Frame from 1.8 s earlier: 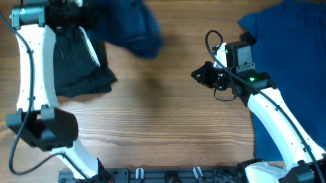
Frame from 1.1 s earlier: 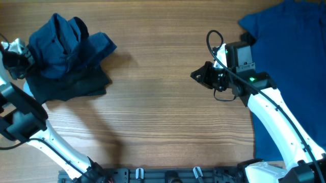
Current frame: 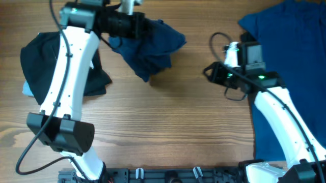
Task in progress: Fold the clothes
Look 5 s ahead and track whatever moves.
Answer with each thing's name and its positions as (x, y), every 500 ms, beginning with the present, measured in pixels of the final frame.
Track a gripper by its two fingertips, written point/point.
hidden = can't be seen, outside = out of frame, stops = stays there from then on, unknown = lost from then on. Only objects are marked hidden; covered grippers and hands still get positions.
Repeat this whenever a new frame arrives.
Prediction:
navy blue shorts: (148, 47) (176, 63) (156, 73) (152, 70) (151, 70) (153, 71) (161, 75) (168, 78) (170, 74) stops
robot's left gripper: (153, 30)/(153, 30) (170, 55)/(170, 55) (142, 61)/(142, 61) (117, 62)/(134, 63) (120, 67)/(134, 68) (120, 67)/(134, 68) (115, 68)/(132, 68) (126, 66)/(143, 67) (132, 68)/(148, 71) (176, 52)/(190, 72) (178, 57)/(186, 74)
robot's right gripper: (204, 72)/(211, 74) (243, 68)/(249, 73) (241, 69)/(248, 74) (233, 68)/(242, 72) (166, 75)/(178, 76) (154, 72)/(167, 76) (179, 71)/(179, 71) (184, 58)/(185, 58) (181, 43)/(190, 44) (232, 57)/(243, 63) (246, 59)/(257, 67)

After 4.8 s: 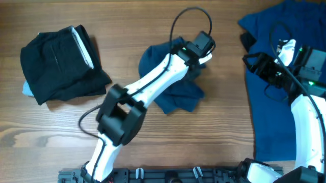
navy blue shorts: (171, 74) (171, 74) (171, 73) (158, 71) (138, 69) (124, 69) (121, 70) (119, 69) (117, 68) (153, 39) (159, 79)
robot's left gripper: (178, 55)/(188, 73) (178, 53)/(187, 74) (180, 62)/(187, 79) (156, 48)/(157, 48) (107, 41)/(108, 41) (97, 37)/(98, 37) (97, 38)/(98, 38) (98, 38)/(98, 38) (100, 38)/(101, 38) (118, 6)/(118, 6) (121, 59)/(122, 59)
robot's right gripper: (244, 58)/(256, 65) (245, 60)/(257, 68) (244, 60)/(257, 68) (244, 62)/(256, 70) (232, 68)/(244, 73) (220, 69)/(231, 72) (161, 95)/(173, 80) (136, 104)/(143, 80) (146, 84)/(146, 83) (206, 32)/(206, 32) (201, 69)/(201, 68)

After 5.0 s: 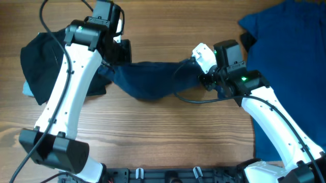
navy blue shorts: (159, 79) (174, 83) (170, 83) (166, 83) (165, 82) (174, 81) (184, 80) (176, 76) (164, 73) (168, 75) (167, 72)
robot's left gripper: (121, 59)/(122, 59) (121, 64)/(122, 65) (115, 47)/(116, 47) (106, 46)/(130, 43) (107, 56)/(121, 53) (104, 54)/(128, 51) (121, 63)/(139, 62) (132, 75)/(133, 75) (149, 50)/(149, 51) (171, 66)/(185, 72) (142, 53)/(142, 53)
robot's right gripper: (201, 69)/(201, 68) (216, 80)/(216, 80) (191, 78)/(191, 78) (213, 74)/(224, 76) (210, 94)/(210, 94) (234, 67)/(236, 68) (211, 63)/(218, 64) (210, 63)/(217, 64) (210, 60)/(217, 61) (209, 60)/(217, 61) (174, 50)/(178, 49)

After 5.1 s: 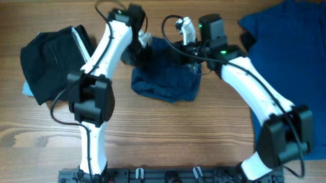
navy blue shorts: (166, 71) (173, 72) (176, 72) (182, 74) (77, 52) (74, 59) (68, 65) stops
robot's left gripper: (144, 67)/(144, 67) (133, 77)/(147, 77) (146, 83)/(162, 77) (163, 76)/(163, 76) (69, 53)/(70, 52) (27, 72)/(42, 54) (68, 80)/(68, 80) (62, 73)/(69, 66) (52, 86)/(85, 79) stops
robot's right gripper: (163, 51)/(167, 49) (191, 77)/(194, 79) (190, 77)/(195, 79) (198, 80)/(202, 82) (210, 54)/(216, 56) (210, 56)/(217, 58) (209, 55)/(217, 57) (207, 42)/(216, 42) (226, 80)/(255, 63) (220, 96)/(247, 84) (245, 81)/(279, 76)

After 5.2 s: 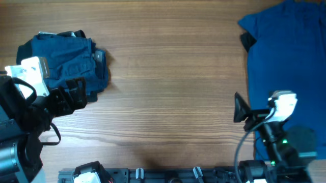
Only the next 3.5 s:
robot's left gripper: (51, 87)/(84, 80) (51, 87)/(84, 80) (51, 87)/(84, 80) (53, 83)/(86, 78) (80, 88)/(109, 91) (91, 97)/(118, 102) (95, 97)/(121, 103) (95, 97)/(121, 103)
robot's right gripper: (237, 93)/(267, 90) (227, 98)/(253, 96) stops

